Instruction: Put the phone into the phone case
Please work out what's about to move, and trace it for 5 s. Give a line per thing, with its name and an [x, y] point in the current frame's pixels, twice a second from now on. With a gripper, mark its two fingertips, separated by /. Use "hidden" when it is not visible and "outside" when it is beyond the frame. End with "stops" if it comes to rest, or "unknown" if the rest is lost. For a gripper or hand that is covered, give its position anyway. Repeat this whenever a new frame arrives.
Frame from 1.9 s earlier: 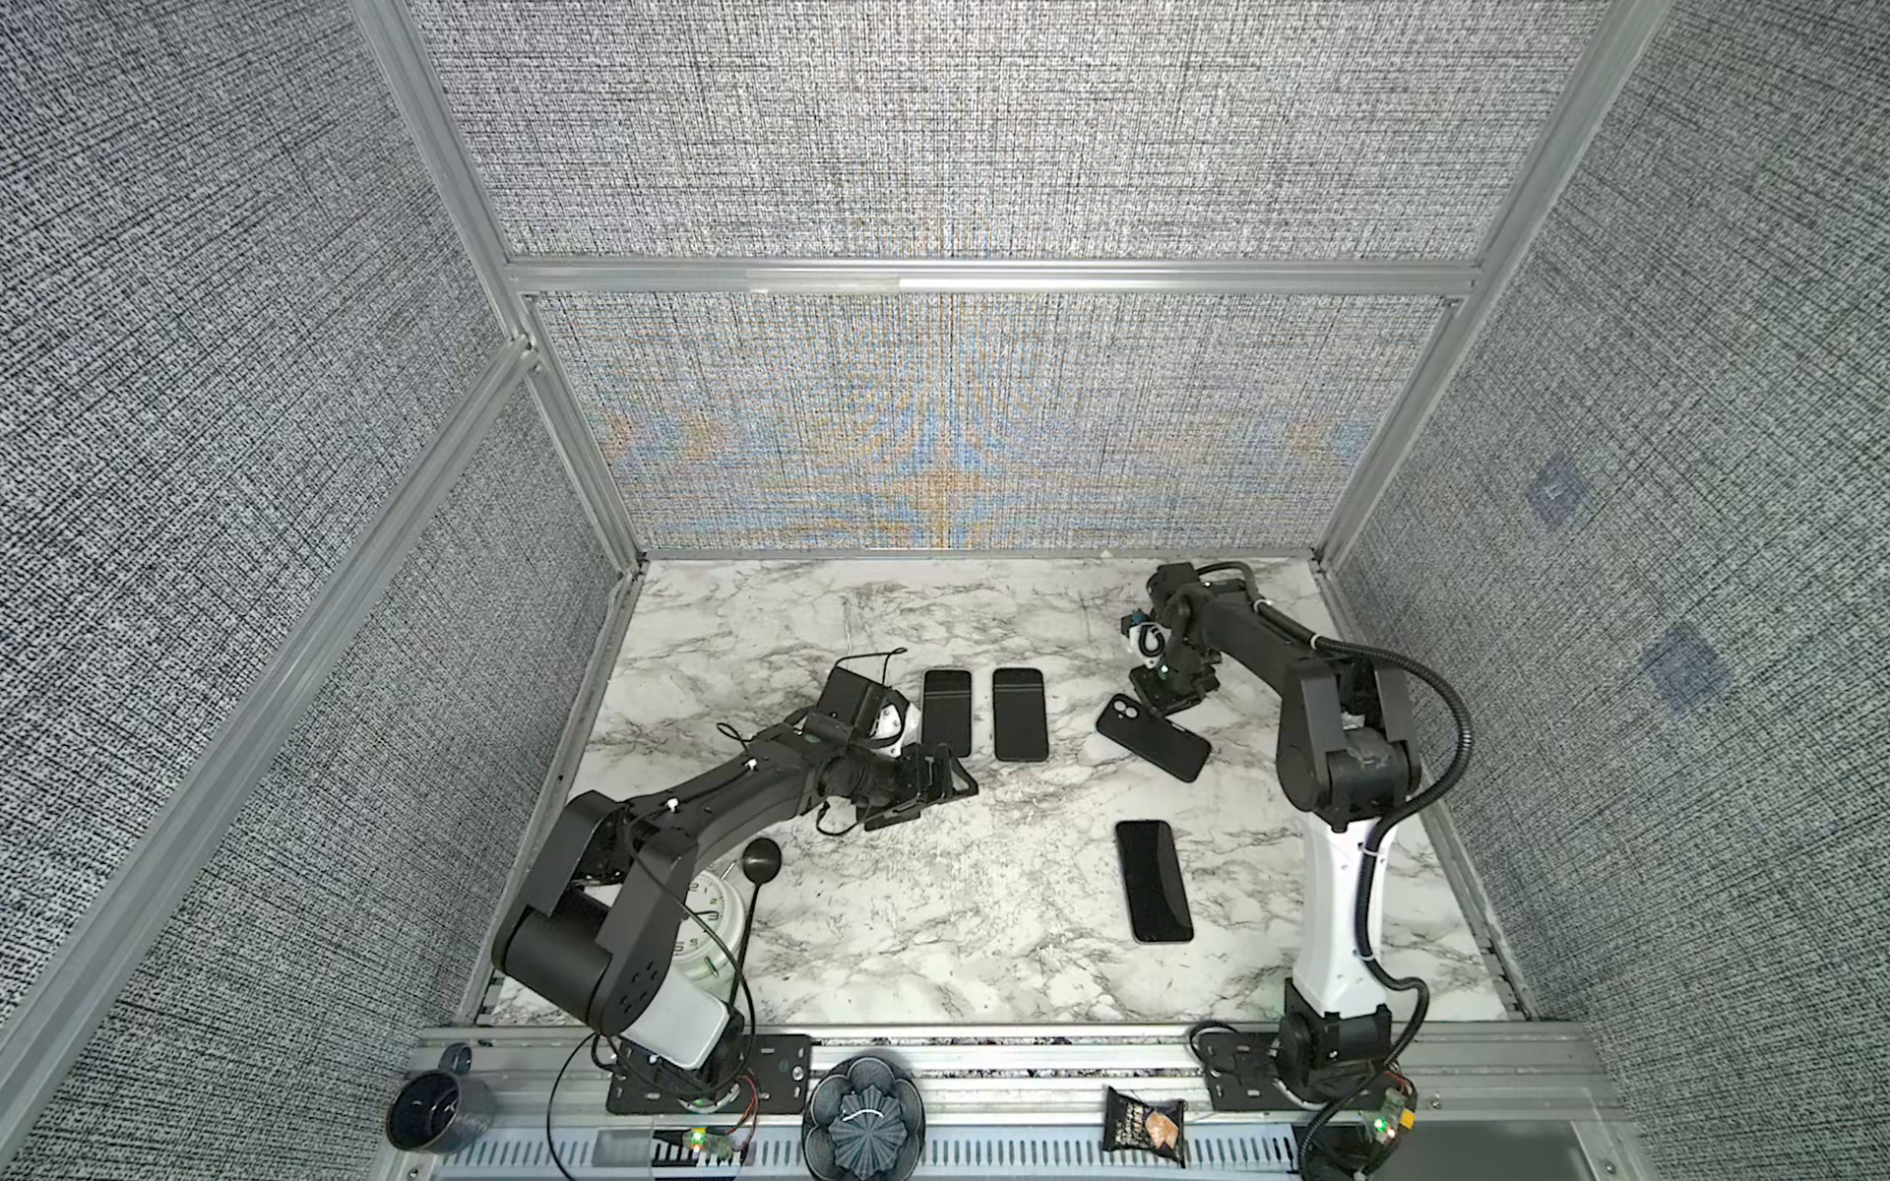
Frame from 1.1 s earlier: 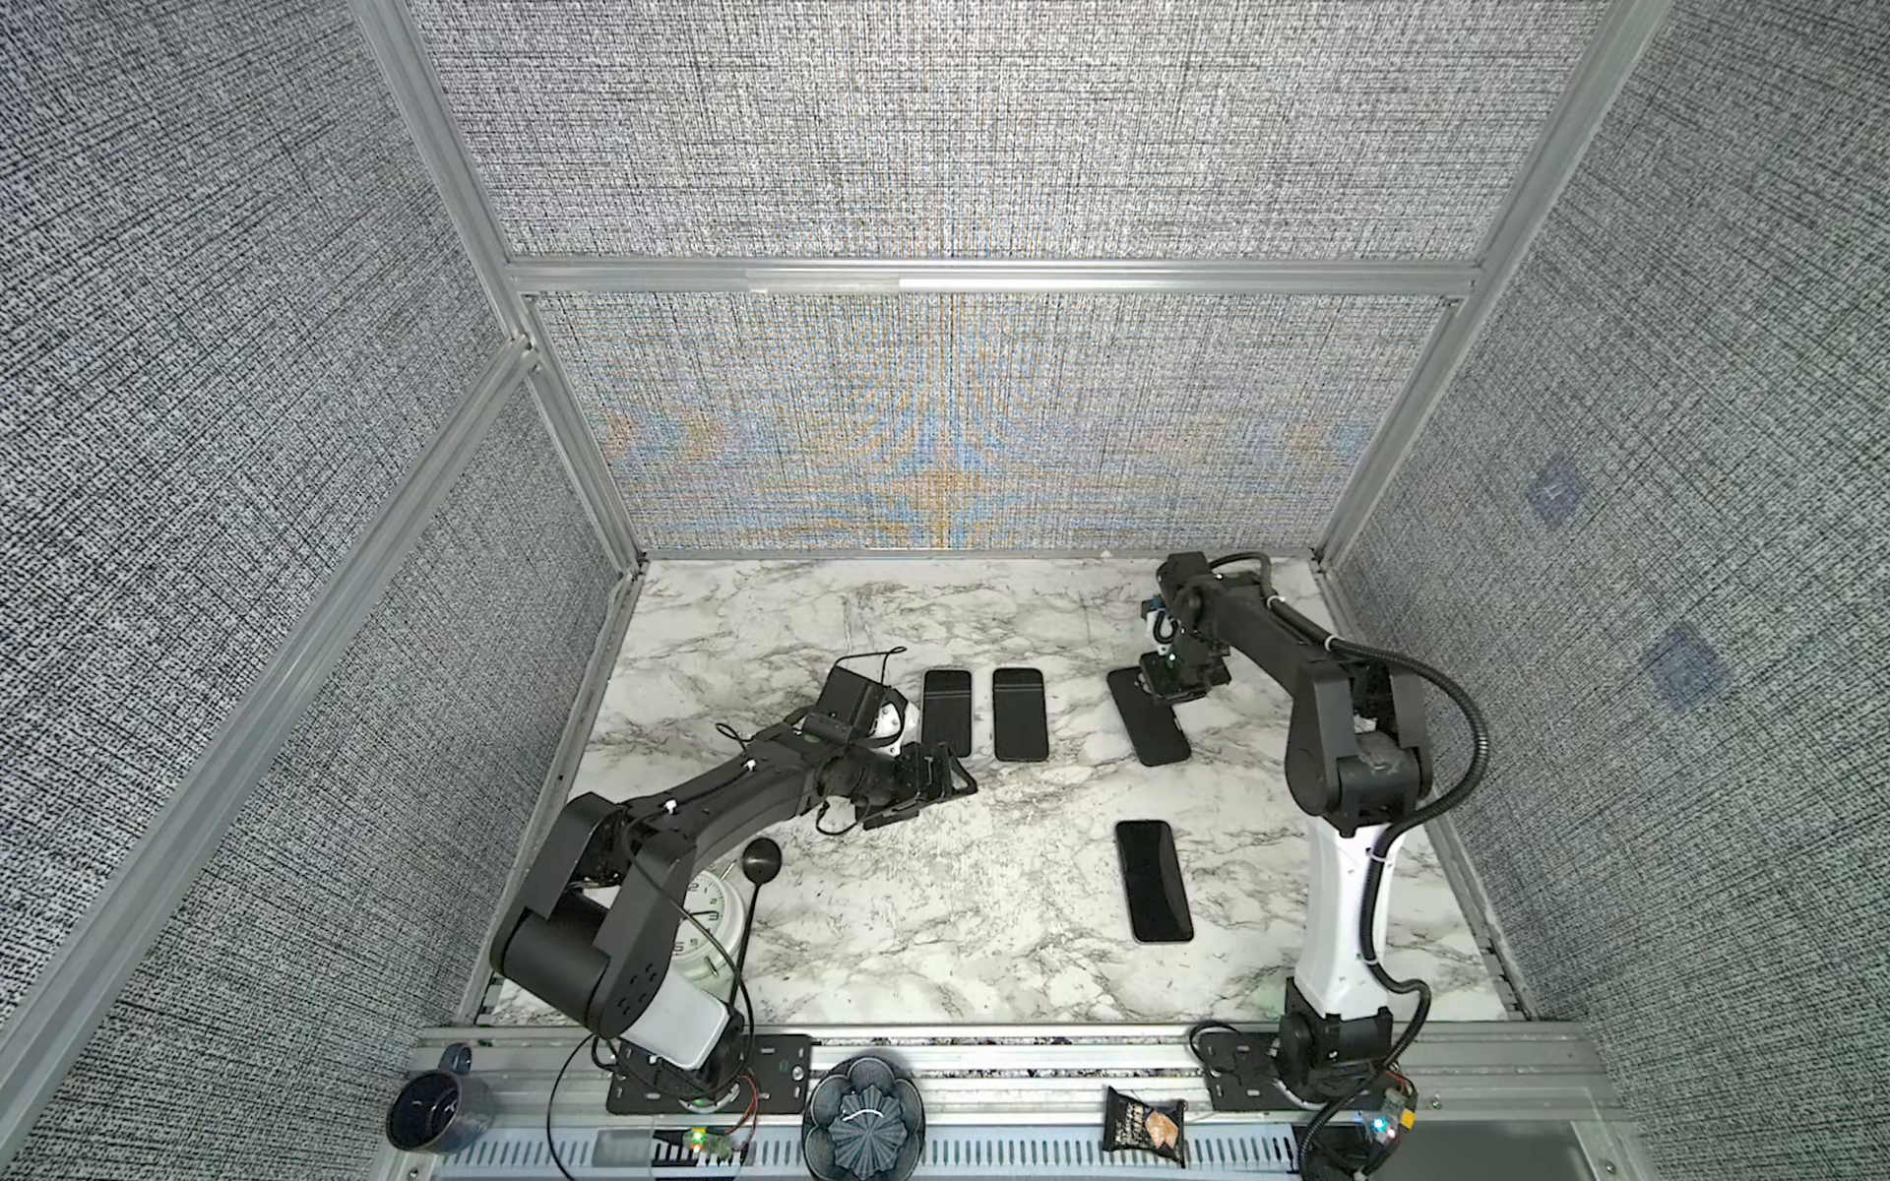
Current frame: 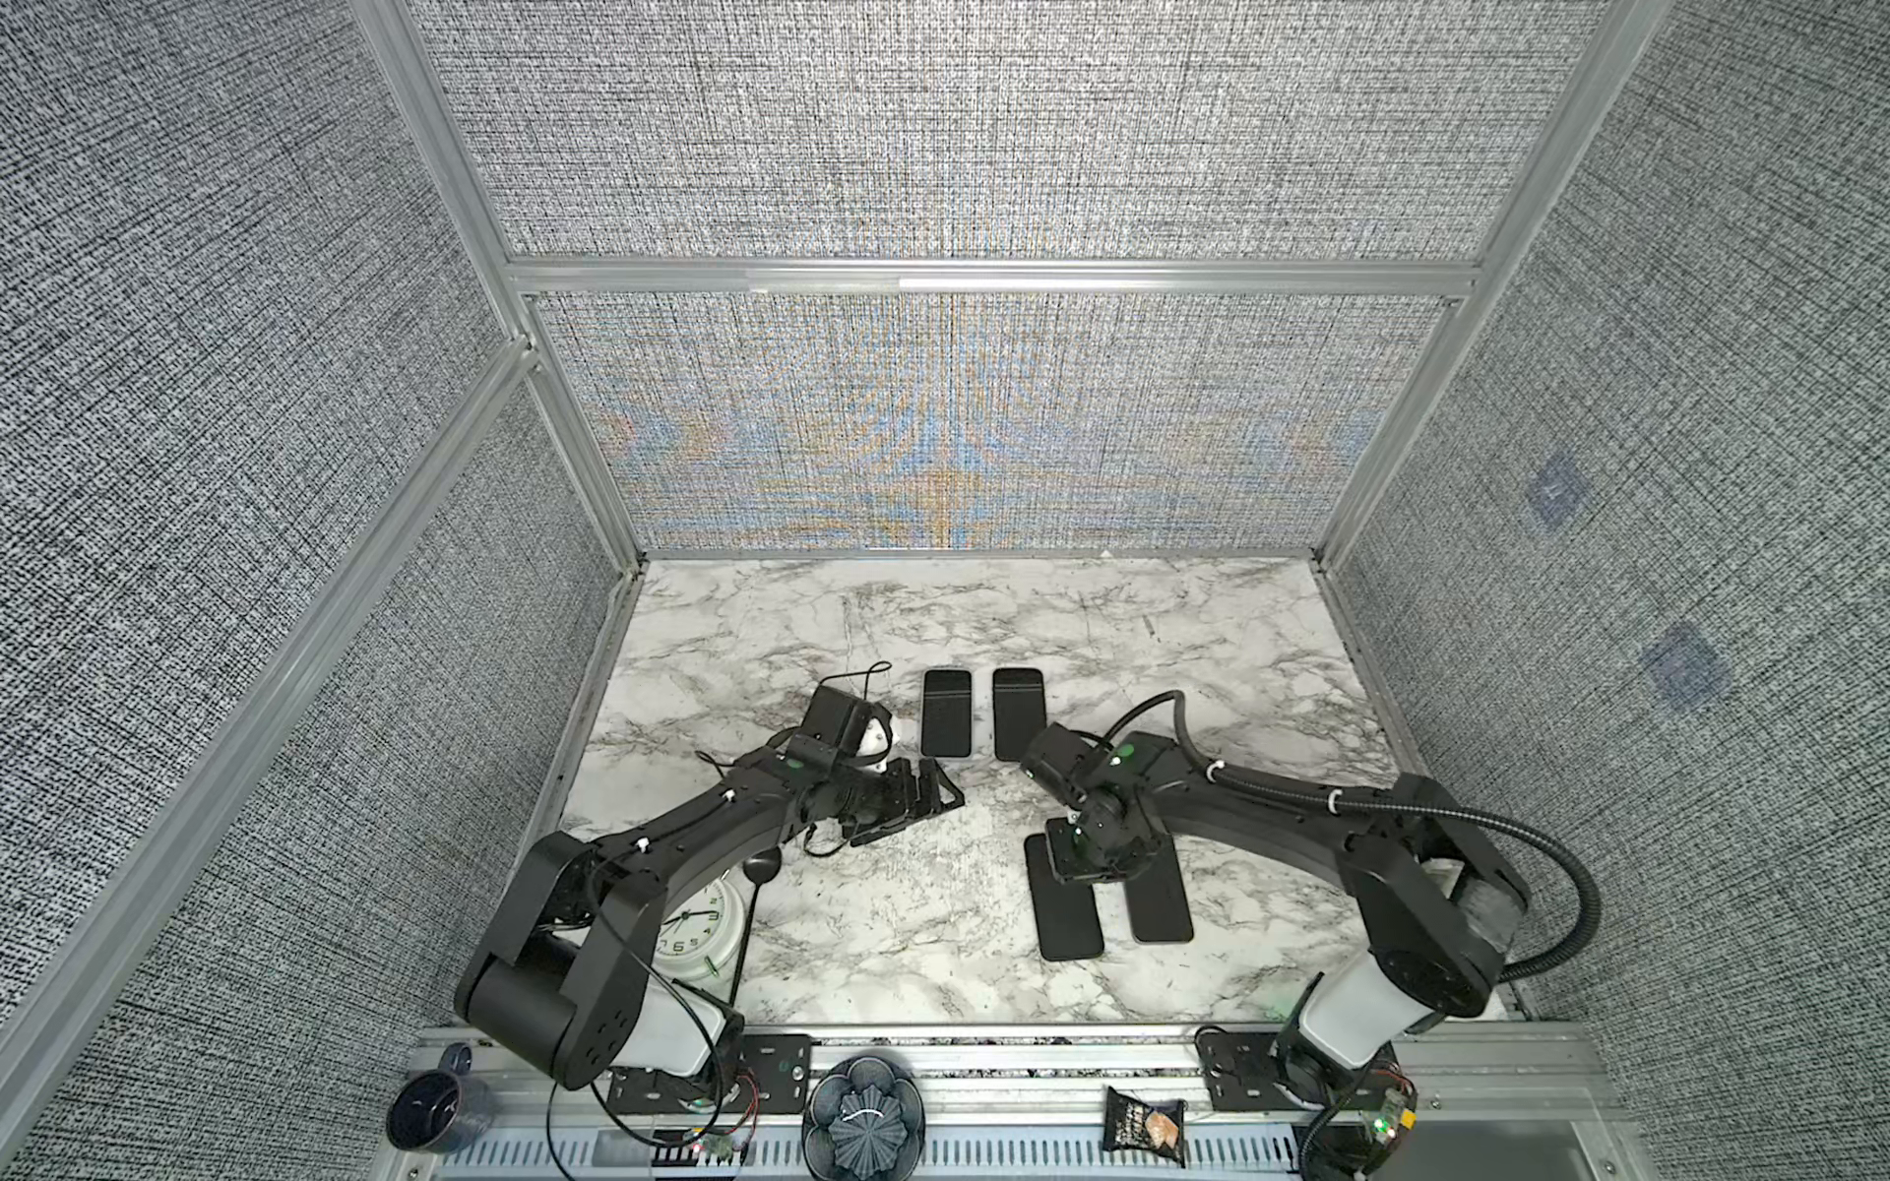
black phone case: [1063, 895] [1063, 895] [1063, 895] [1063, 895] [1059, 895] [1041, 896] [1025, 898] stops
black smartphone: [1152, 880] [1152, 880] [1152, 880] [1152, 880] [1135, 877] [1100, 871] [1068, 857] [1049, 844] [1039, 840] [1031, 836] [1028, 830]
robot's left gripper: [907, 823]/[961, 801] [918, 822]/[972, 802] [929, 821]/[983, 802] [930, 821]/[984, 801] [931, 814]/[986, 795] [929, 811]/[984, 793] [955, 810]/[997, 793] [983, 804]/[1006, 794] stops
robot's right gripper: [1076, 874]/[1088, 873] [1103, 868]/[1149, 861] [1126, 899]/[1201, 894] [1127, 908]/[1188, 909] [1126, 909]/[1178, 906] [1079, 901]/[1129, 888] [1065, 880]/[1111, 859] [1038, 877]/[1079, 850] [1028, 877]/[1068, 849] [1020, 868]/[1058, 839] [1014, 866]/[1052, 837]

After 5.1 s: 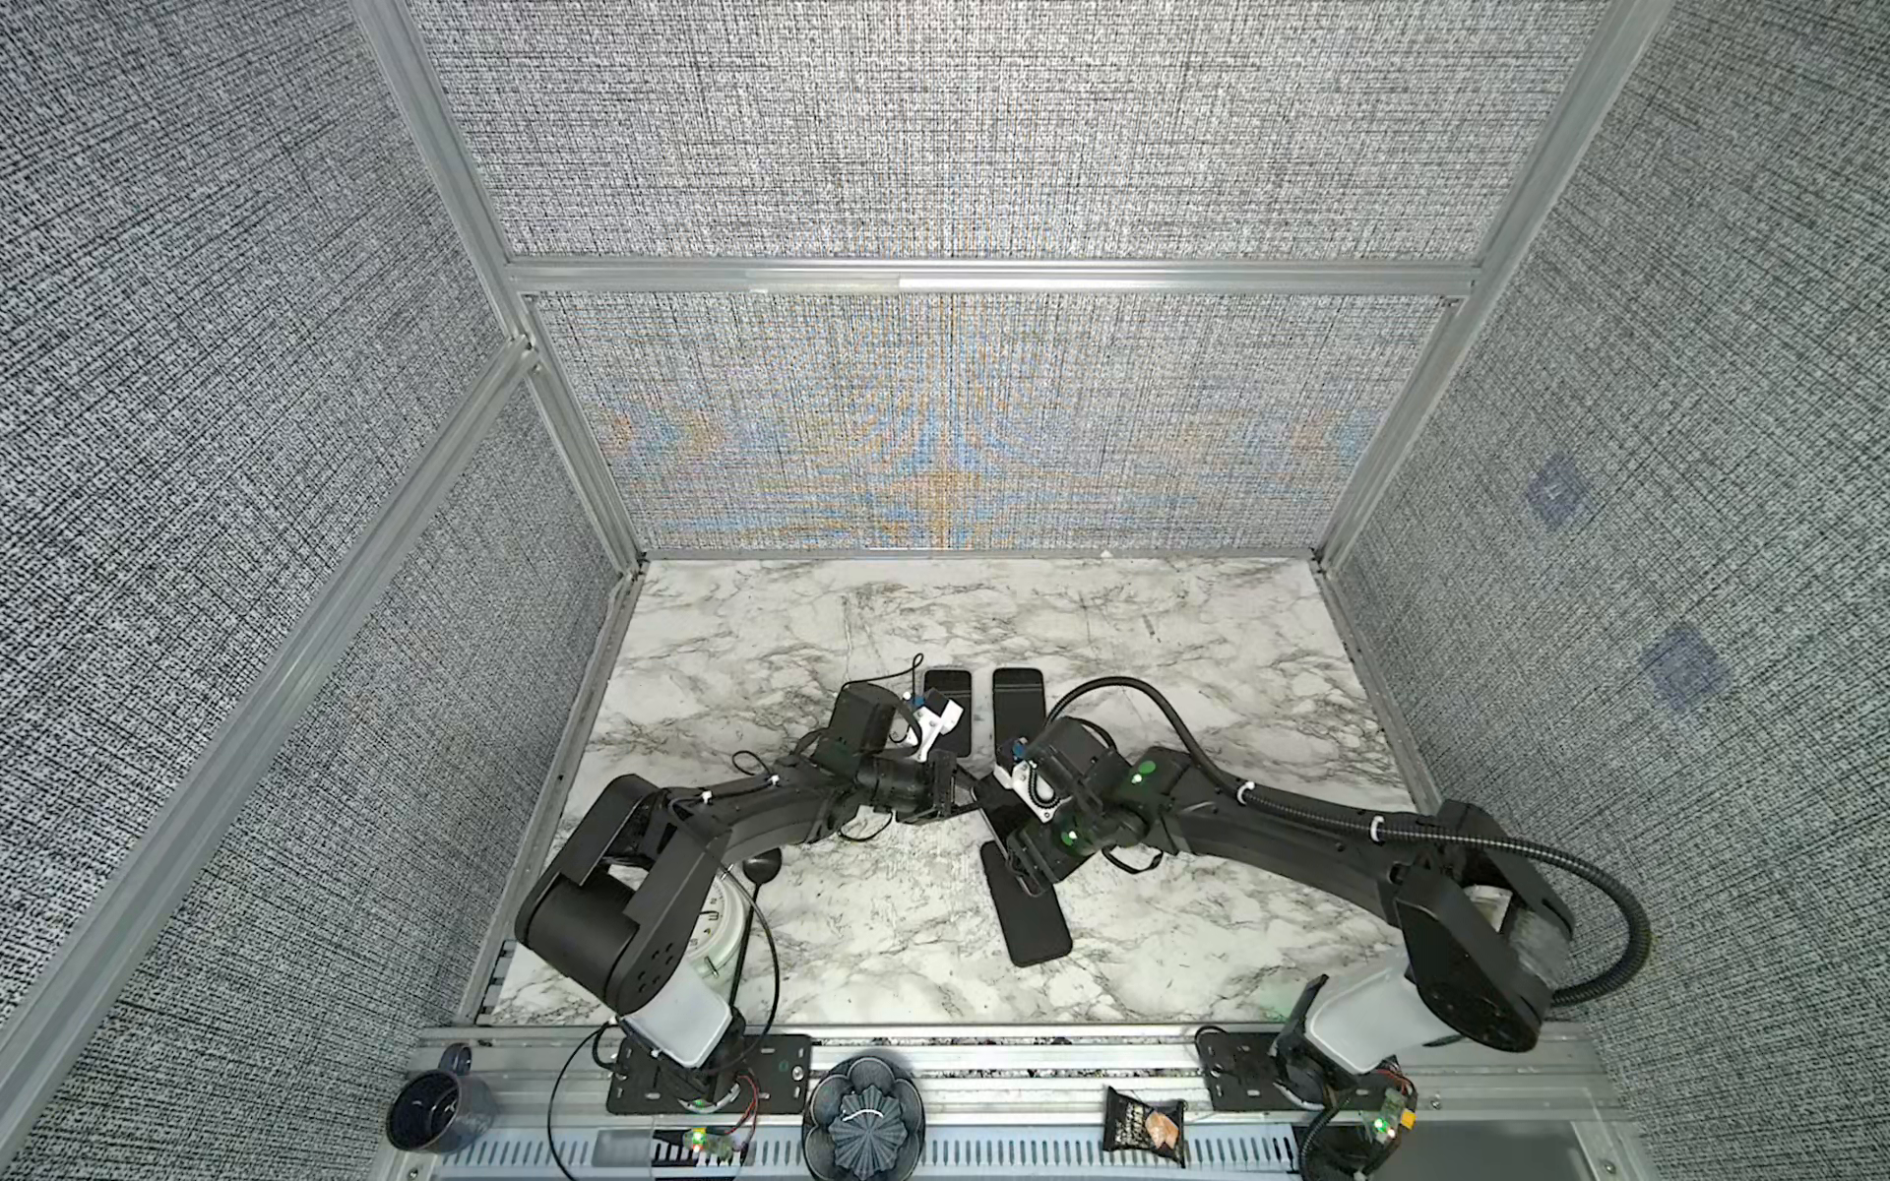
black smartphone: [1028, 830] [1028, 830] [1028, 821] [1036, 781] [1044, 745] [1051, 738] [1050, 738] [1071, 736] [1125, 746] [1122, 771] [1122, 777]
robot's left gripper: [992, 800]/[995, 799] [992, 801]/[995, 800] [993, 796]/[996, 795] [993, 762]/[995, 760] [1006, 730]/[1007, 728] [1007, 726]/[1008, 724] [1008, 725]/[1008, 723] [996, 755]/[1008, 740] [978, 819]/[1018, 831] [998, 820]/[1024, 841] [993, 838]/[1003, 846]
robot's right gripper: [1014, 865]/[1051, 835] [1015, 866]/[1053, 835] [1022, 862]/[1074, 822] [1060, 825]/[1104, 828] [1079, 777]/[1096, 804] [1085, 745]/[1089, 761] [1091, 743]/[1091, 749] [1117, 730]/[1117, 733] [1168, 752]/[1169, 755] [1165, 769]/[1167, 772] [1166, 772]/[1168, 776]

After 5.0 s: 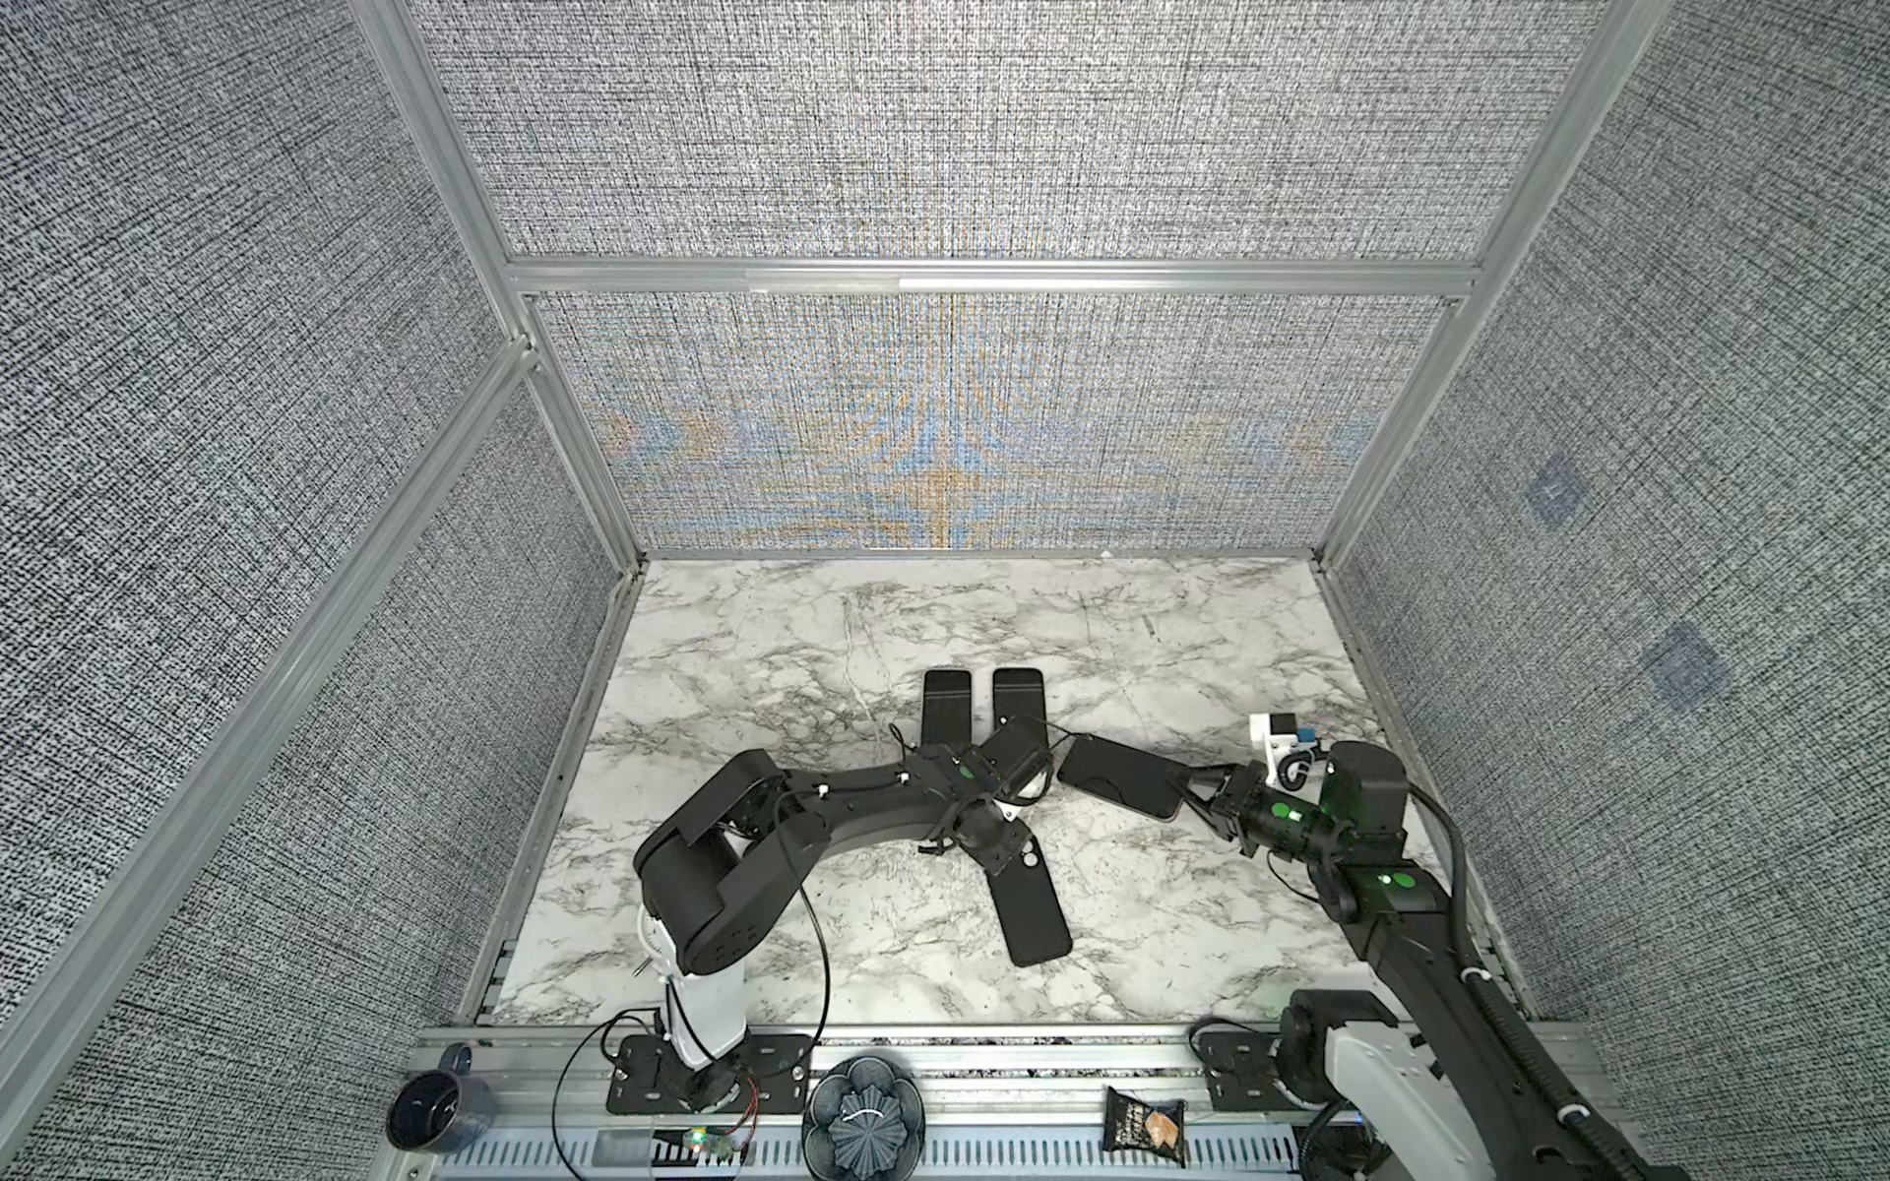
black phone case: [1025, 898] [1037, 873] [1005, 857] [986, 847] stops
black smartphone: [1122, 777] [1123, 787] [1089, 804] [1061, 819] [1038, 830] [1020, 836] [1012, 836] [1005, 837] [996, 840] stops
robot's left gripper: [993, 838]/[1003, 846] [983, 837]/[984, 838] [928, 849]/[929, 849] [922, 854]/[936, 853] [908, 835]/[946, 826] [922, 839]/[963, 825] stops
robot's right gripper: [1166, 772]/[1168, 776] [1166, 780]/[1167, 783] [1138, 787]/[1140, 790] [1099, 805]/[1101, 807] [1076, 811]/[1078, 813] [1057, 811]/[1059, 814] [1051, 814]/[1053, 817] [1041, 819]/[1044, 821] [1038, 825]/[1040, 828] [1023, 826]/[1025, 828] [1022, 832]/[1029, 836]

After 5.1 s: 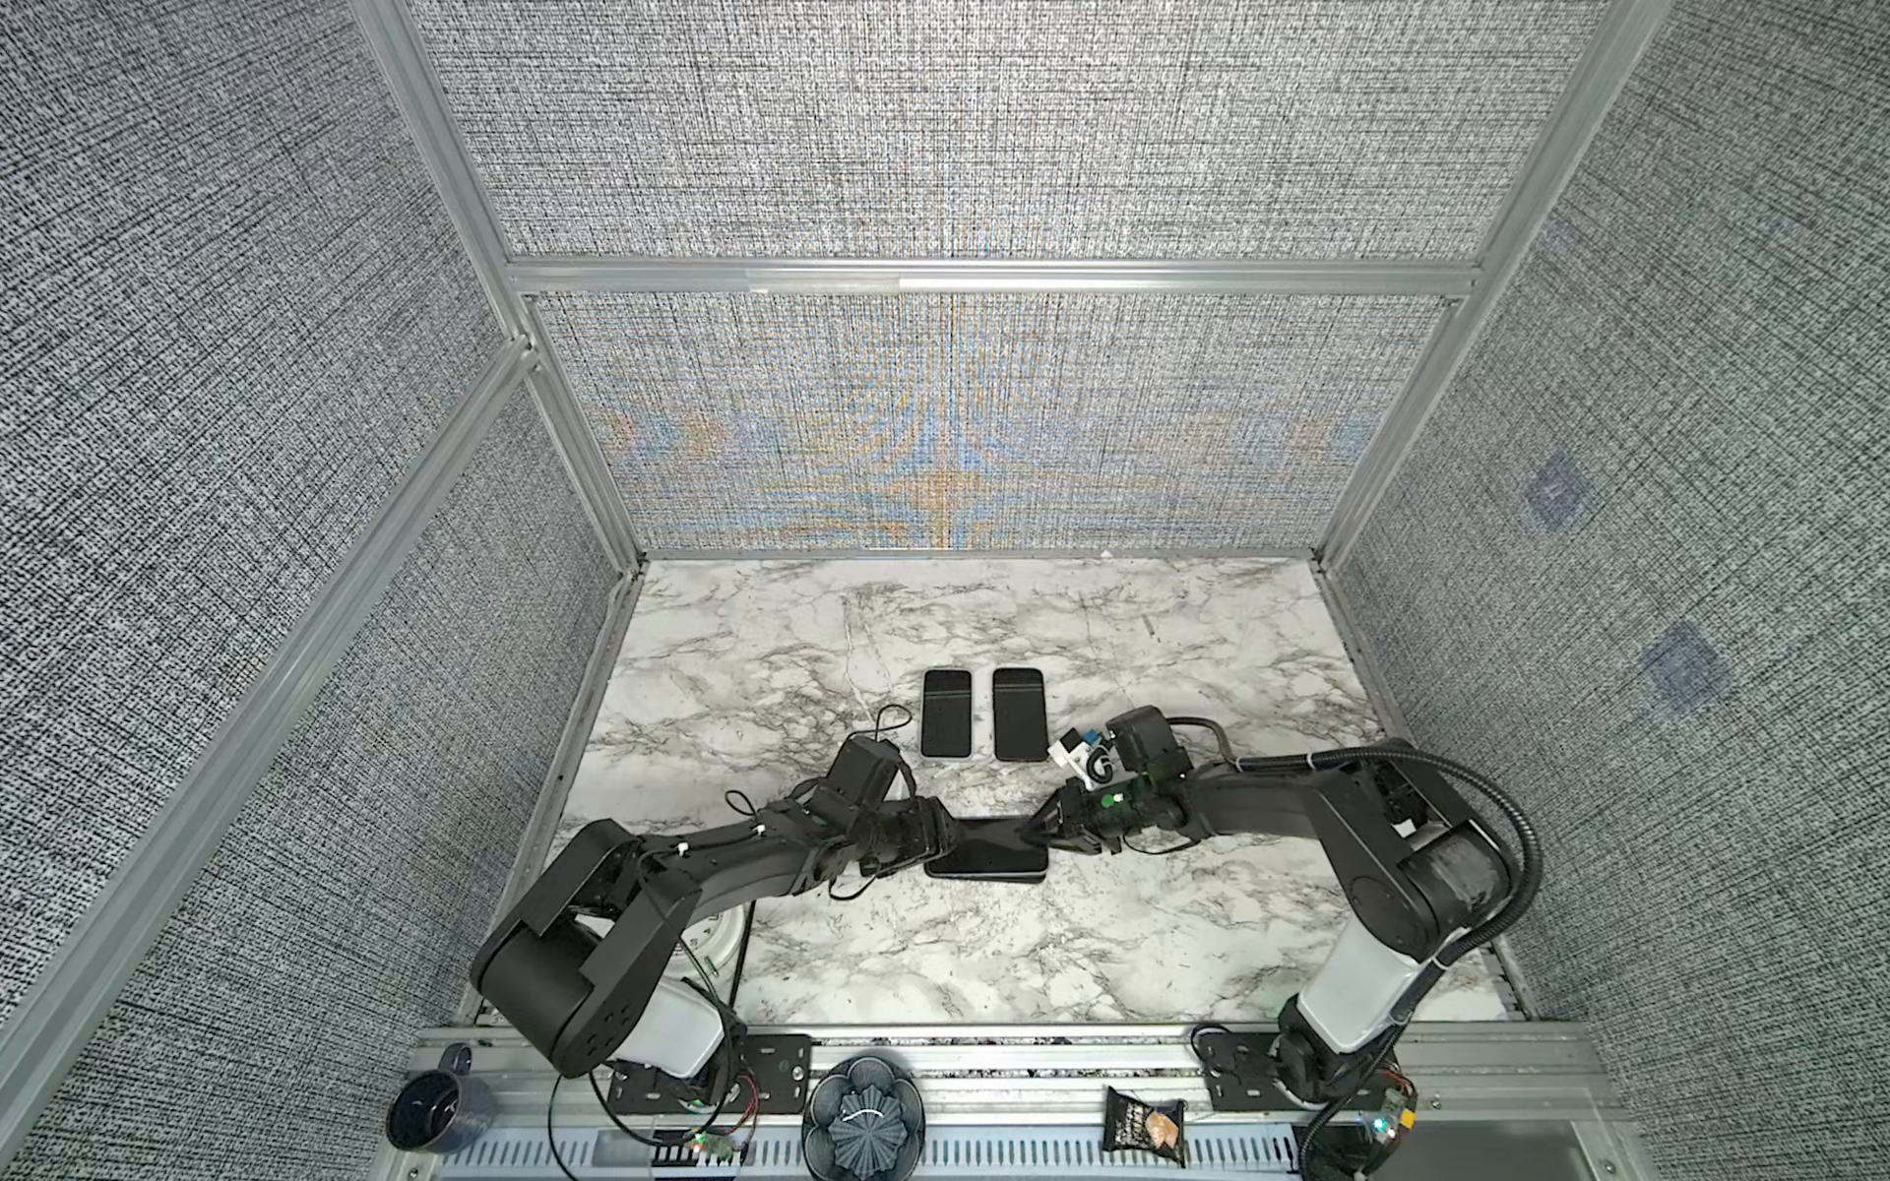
robot's right gripper: [1022, 834]/[1031, 839] [1024, 830]/[1050, 835] [1044, 851]/[1074, 850] [1051, 866]/[1068, 866] [1046, 871]/[1053, 871] [1042, 873]/[1049, 873] [1037, 860]/[1053, 860] [1035, 863]/[1053, 864] [1033, 868]/[1042, 869] stops

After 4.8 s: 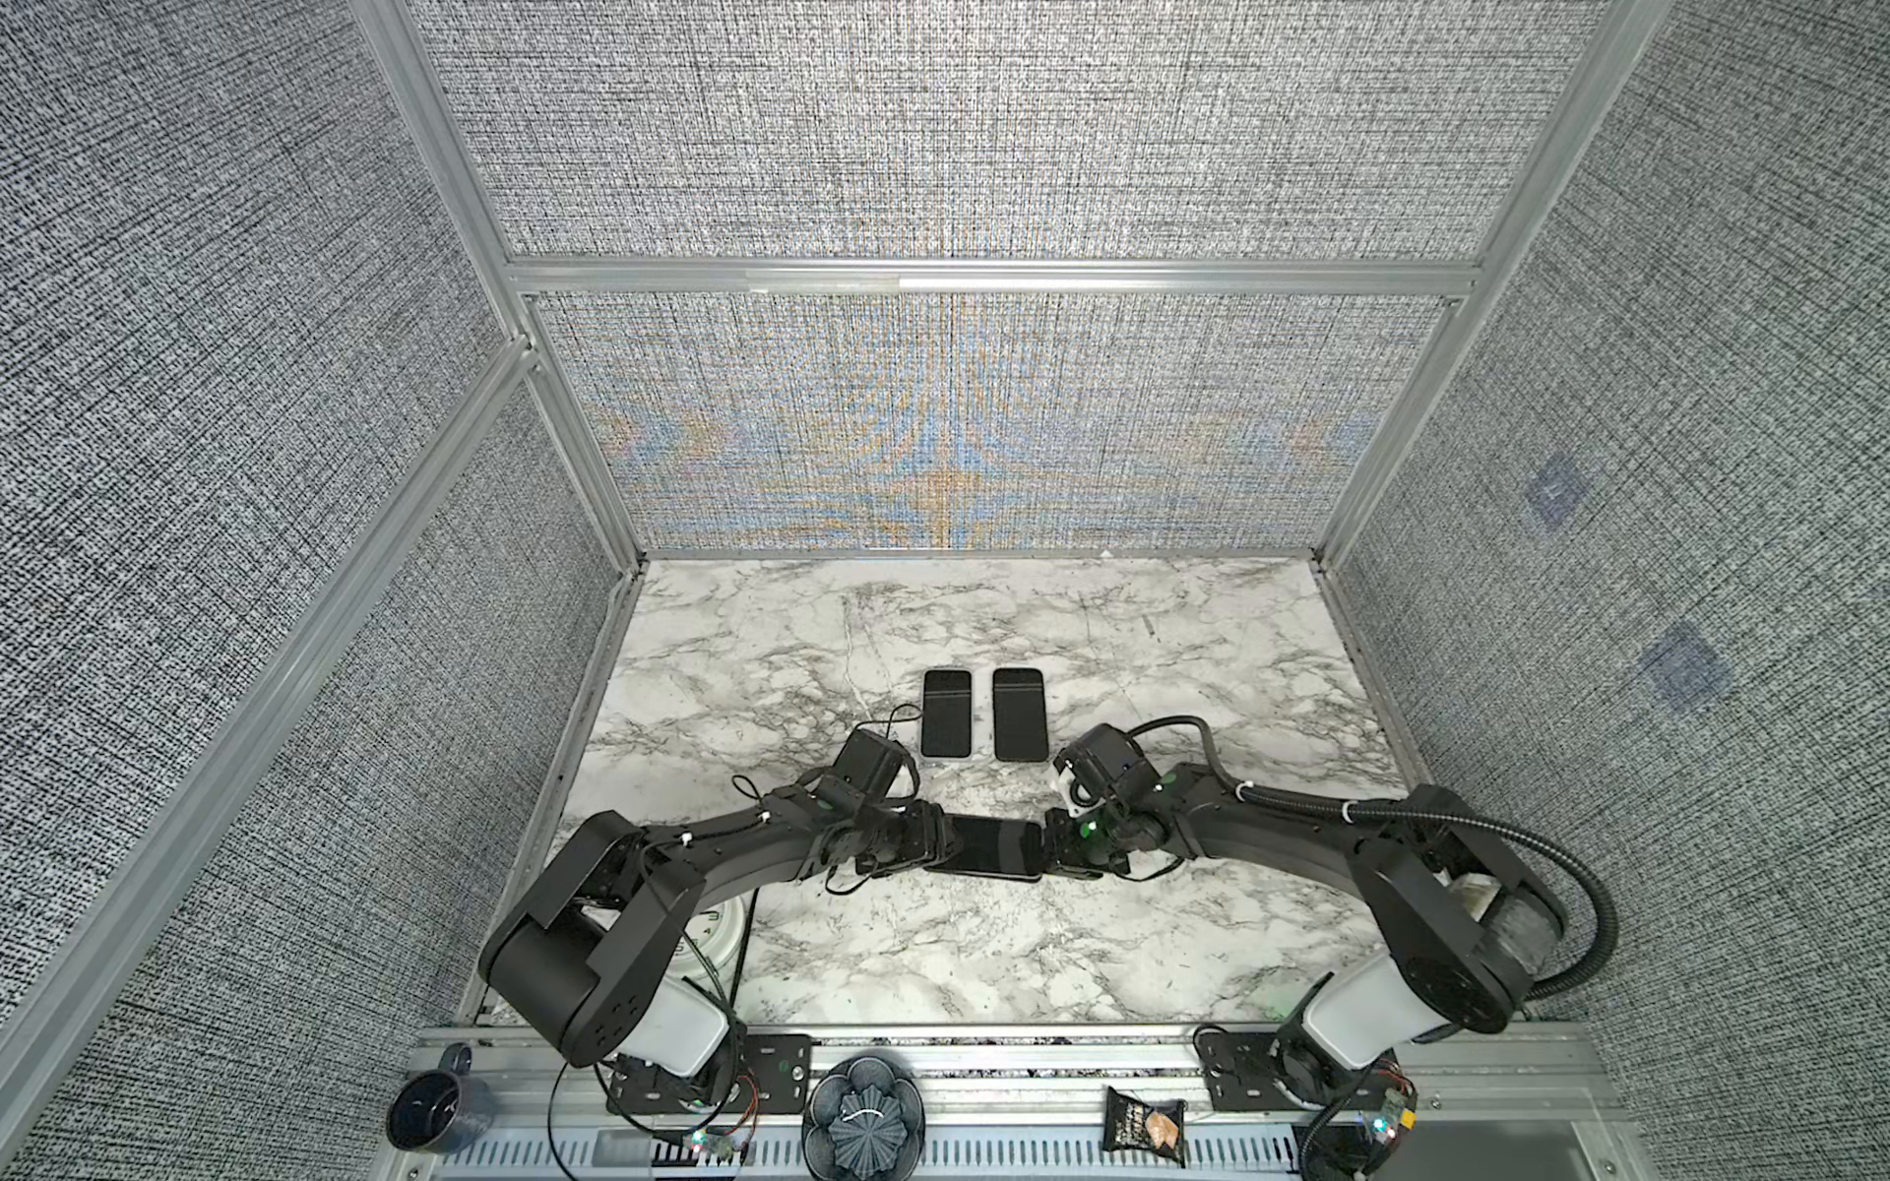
robot's left gripper: [923, 859]/[960, 848] [925, 846]/[962, 836] [910, 858]/[954, 849] [923, 838]/[966, 829] [938, 830]/[975, 822] [941, 828]/[975, 820] [936, 829]/[973, 821] [913, 860]/[959, 850] [925, 867]/[970, 858] [947, 854]/[988, 844] [964, 848]/[1000, 838]
robot's right gripper: [1036, 875]/[1040, 875] [1014, 886]/[1018, 886] [1047, 828]/[1060, 827] [1057, 829]/[1076, 828] [1052, 828]/[1063, 829] [1051, 831]/[1055, 831] [1056, 832]/[1060, 832] [1029, 773]/[1053, 772] [1000, 793]/[1028, 787] [1015, 850]/[1039, 845] [1038, 871]/[1059, 869]

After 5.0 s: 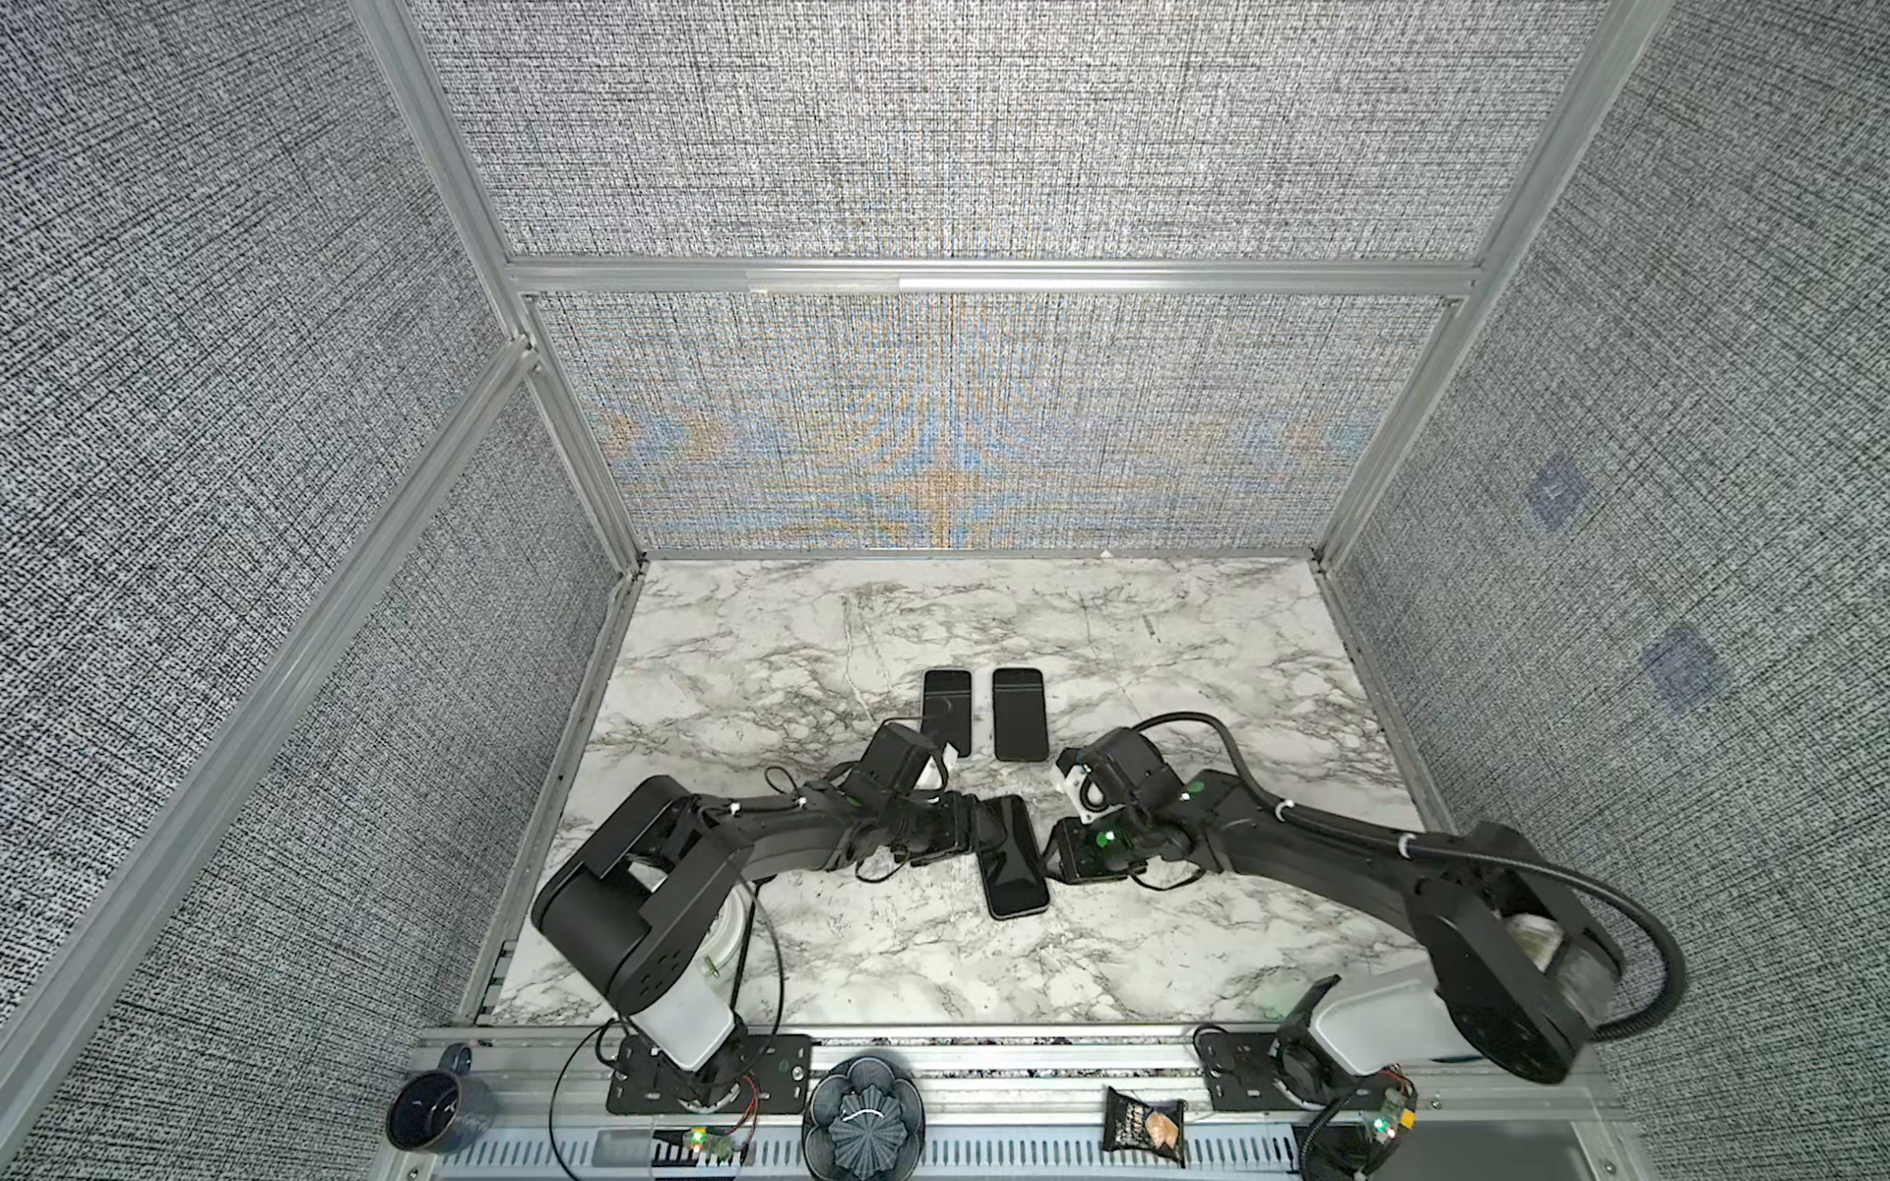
robot's left gripper: [964, 848]/[1000, 838] [972, 915]/[1001, 903] [979, 912]/[1005, 900] [982, 910]/[1007, 899] [984, 912]/[1007, 901] [983, 912]/[1007, 901] [981, 914]/[1006, 902] [980, 908]/[1005, 897] stops
robot's right gripper: [1038, 871]/[1059, 869] [1052, 896]/[1068, 896] [1040, 896]/[1055, 896] [1039, 901]/[1048, 901] [1039, 904]/[1045, 904] [1041, 906]/[1046, 906] [1039, 903]/[1042, 903] [1047, 898]/[1058, 897] [1040, 894]/[1052, 893] [1034, 894]/[1040, 894] [1036, 901]/[1039, 901]

